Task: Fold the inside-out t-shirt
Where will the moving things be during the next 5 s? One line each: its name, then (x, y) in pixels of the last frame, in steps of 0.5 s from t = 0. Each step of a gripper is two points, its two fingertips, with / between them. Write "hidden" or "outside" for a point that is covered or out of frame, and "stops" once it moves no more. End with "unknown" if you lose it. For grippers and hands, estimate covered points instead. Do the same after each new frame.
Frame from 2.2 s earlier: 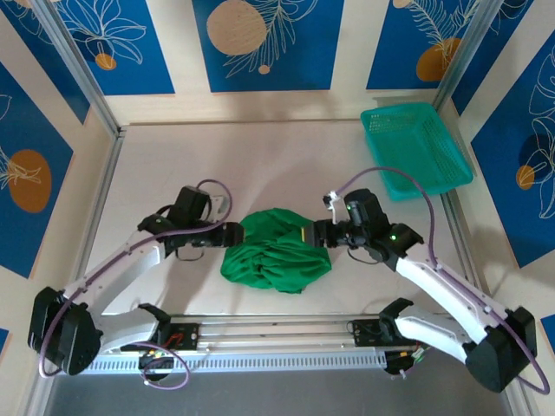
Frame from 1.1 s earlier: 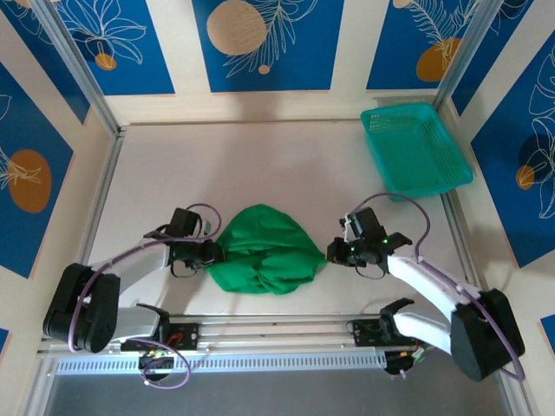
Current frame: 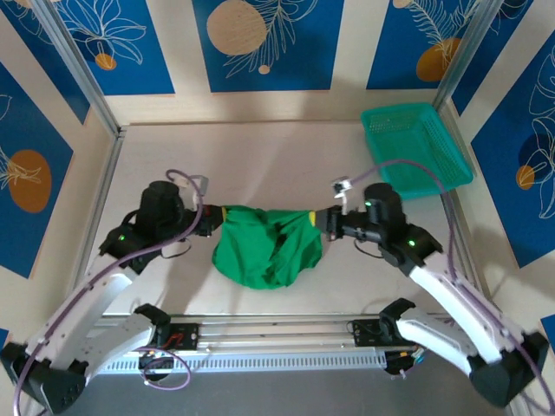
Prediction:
green t-shirt: (268, 244) (272, 250) (272, 250) (272, 250) (272, 250) (272, 252) (269, 257) (269, 257) (269, 256) (271, 252) (273, 247)
robot's left gripper: (225, 212)/(225, 212) (224, 241)/(235, 239) (228, 252)/(234, 252) (225, 212)/(225, 212) (224, 251)/(239, 252) (234, 227)/(235, 227) (226, 261)/(238, 261) (222, 264)/(237, 263) (224, 270)/(234, 270) (234, 254)/(234, 254) (223, 239)/(224, 239)
robot's right gripper: (310, 216)/(310, 216) (299, 252)/(311, 249) (286, 250)/(288, 248) (302, 212)/(310, 209) (279, 248)/(288, 244) (286, 218)/(286, 218) (290, 282)/(303, 270) (279, 272)/(296, 270) (281, 274)/(293, 273) (284, 263)/(284, 263) (299, 235)/(300, 235)

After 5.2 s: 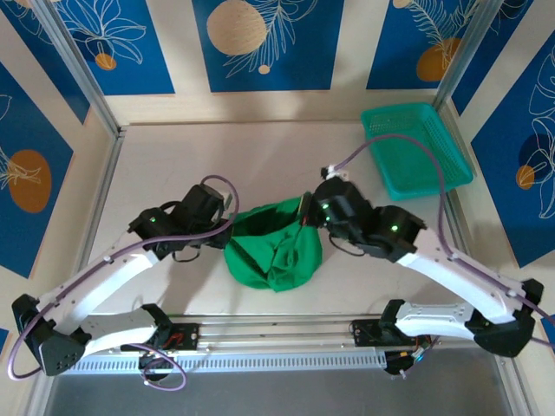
green t-shirt: (274, 245) (270, 242) (270, 245) (280, 213) (293, 173) (283, 194) (275, 156) (274, 157) (278, 182) (262, 113) (266, 150)
robot's left gripper: (222, 229)/(228, 231) (234, 224)/(255, 231) (240, 242)/(247, 244) (237, 181)/(238, 181) (206, 125)/(207, 126) (203, 94)/(203, 95) (189, 84)/(190, 84) (170, 113)/(170, 113) (201, 100)/(201, 100) (198, 61)/(199, 61) (210, 210)/(216, 212)
robot's right gripper: (305, 202)/(306, 202) (284, 193)/(284, 193) (282, 197)/(282, 197) (313, 178)/(314, 178) (378, 129)/(378, 129) (352, 86)/(353, 86) (346, 55)/(346, 55) (387, 106)/(387, 106) (348, 73)/(348, 73) (347, 43)/(347, 43) (331, 189)/(333, 189)

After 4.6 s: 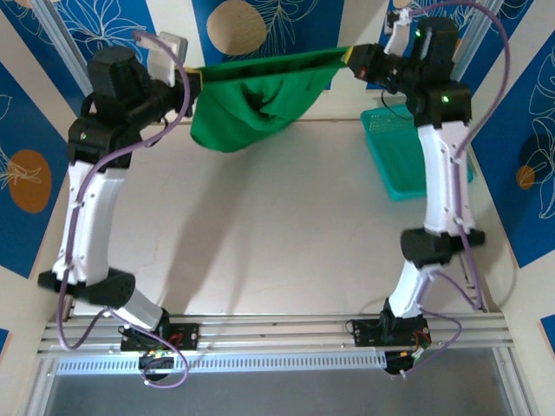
green t-shirt: (258, 95) (268, 164) (272, 192) (272, 192) (272, 194) (270, 197) (269, 199) (269, 199) (270, 211) (271, 229) (271, 229)
robot's left gripper: (197, 72)/(197, 73) (219, 252)/(230, 256) (239, 236)/(257, 240) (223, 212)/(241, 208) (213, 215)/(231, 210) (232, 229)/(249, 227) (237, 236)/(254, 233) (250, 235)/(262, 232) (245, 235)/(258, 231) (249, 249)/(263, 246) (261, 250)/(261, 249)
robot's right gripper: (350, 54)/(351, 54) (323, 243)/(329, 243) (316, 228)/(332, 229) (274, 235)/(290, 233) (247, 275)/(253, 272) (260, 243)/(275, 240) (278, 295)/(283, 294) (281, 219)/(294, 219) (276, 275)/(284, 273) (279, 243)/(293, 242) (302, 247)/(302, 247)

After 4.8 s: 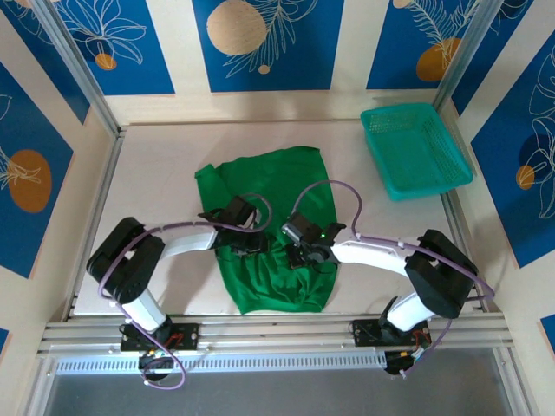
robot's left gripper: (262, 250)/(266, 249) (261, 249)/(261, 249) (262, 248)/(262, 248) (263, 249)/(264, 249) (255, 246)/(268, 247) (270, 232)/(276, 234) (280, 224)/(280, 224) (279, 229)/(279, 229) (275, 228)/(275, 228) (264, 235)/(272, 235) (256, 232)/(262, 232)
robot's right gripper: (297, 256)/(298, 255) (311, 247)/(318, 248) (288, 244)/(297, 243) (285, 233)/(289, 233) (284, 227)/(284, 227) (291, 220)/(292, 220) (288, 221)/(294, 220) (279, 245)/(289, 242) (280, 236)/(294, 236) (285, 237)/(285, 237) (279, 235)/(280, 234)

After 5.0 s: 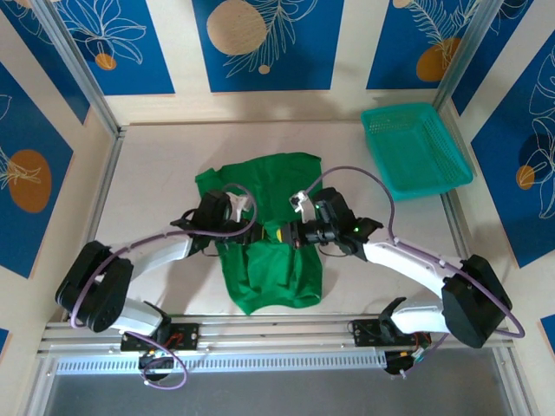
robot's left gripper: (256, 231)/(262, 232) (247, 240)/(258, 240) (262, 244)/(268, 244) (268, 237)/(277, 237) (271, 249)/(271, 249) (272, 248)/(272, 249) (273, 248)/(273, 249) (274, 248)/(274, 248) (276, 248)/(276, 248) (252, 242)/(259, 244) (252, 242)/(260, 246)
robot's right gripper: (279, 234)/(280, 234) (279, 257)/(279, 257) (277, 241)/(285, 239) (266, 258)/(266, 258) (284, 243)/(292, 241) (286, 241)/(288, 240) (302, 226)/(309, 228) (288, 232)/(297, 231) (287, 238)/(287, 238) (280, 237)/(280, 237) (281, 242)/(281, 242)

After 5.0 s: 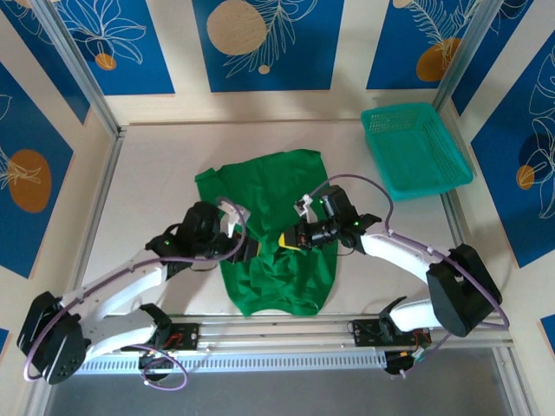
green t-shirt: (271, 231) (271, 231) (271, 231) (271, 231) (271, 231) (271, 231) (271, 231) (271, 233) (271, 235) (270, 239) (267, 244)
robot's left gripper: (253, 242)/(260, 246) (263, 247)/(277, 253) (249, 227)/(249, 227) (261, 232)/(261, 233) (264, 235)/(264, 235) (265, 235)/(265, 235) (257, 226)/(257, 226) (255, 231)/(255, 231) (250, 236)/(250, 236) (254, 245)/(264, 244) (255, 247)/(266, 247)
robot's right gripper: (281, 242)/(281, 242) (278, 231)/(278, 231) (287, 223)/(287, 223) (268, 255)/(277, 247) (265, 260)/(271, 243) (266, 262)/(267, 248) (277, 260)/(277, 259) (267, 285)/(267, 285) (275, 314)/(272, 304) (268, 281)/(269, 271) (240, 313)/(244, 297)

